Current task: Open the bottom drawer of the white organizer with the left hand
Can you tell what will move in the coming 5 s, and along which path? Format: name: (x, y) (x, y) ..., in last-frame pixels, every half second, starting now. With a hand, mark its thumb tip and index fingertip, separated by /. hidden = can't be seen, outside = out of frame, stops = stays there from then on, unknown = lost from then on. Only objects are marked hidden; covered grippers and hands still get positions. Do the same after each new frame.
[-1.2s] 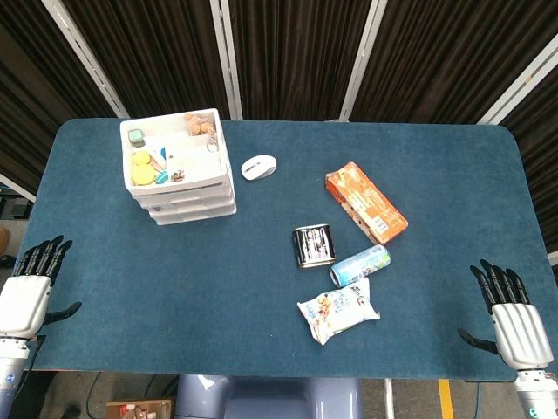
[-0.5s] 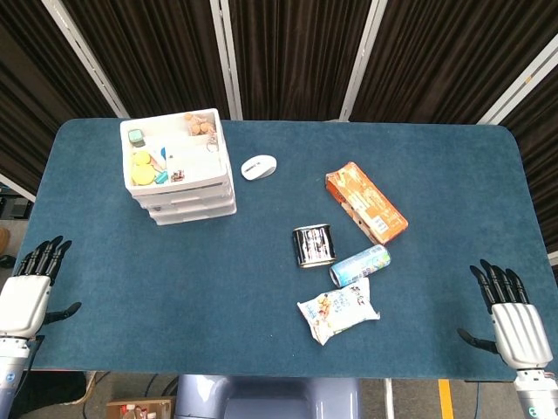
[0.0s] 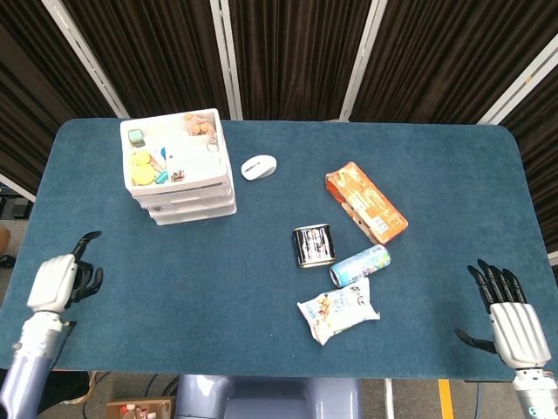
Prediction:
translucent bottom drawer: (190, 197) (190, 197) (190, 197) (190, 197) (190, 197) (190, 197) (190, 197) (190, 197) (191, 198) (194, 203) (198, 213)
left robot hand: (100, 269)/(100, 233) (165, 260)/(160, 229) (213, 252)/(208, 226) (215, 244)/(206, 219) (217, 239)/(209, 218) (218, 236)/(211, 216) (217, 234)/(212, 215) (212, 234)/(204, 214) (214, 233)/(207, 215) (217, 237)/(214, 220) (218, 250)/(217, 231)

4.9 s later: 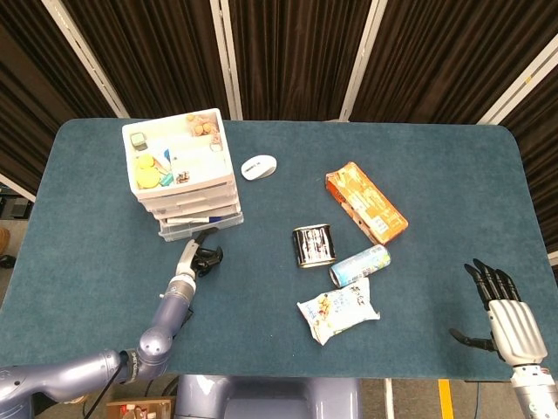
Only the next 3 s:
translucent bottom drawer: (197, 211) (199, 216) (199, 216) (199, 216) (201, 217) (205, 229) (210, 238)
white marker with blue cap: (194, 220) (194, 226) (194, 226) (195, 227) (195, 228) (202, 243) (208, 253)
left robot hand: (219, 247)/(217, 230) (212, 258)/(216, 238) (204, 254)/(211, 238) (198, 246)/(204, 228) (194, 249)/(199, 232) (198, 260)/(205, 247) (203, 273)/(211, 257)

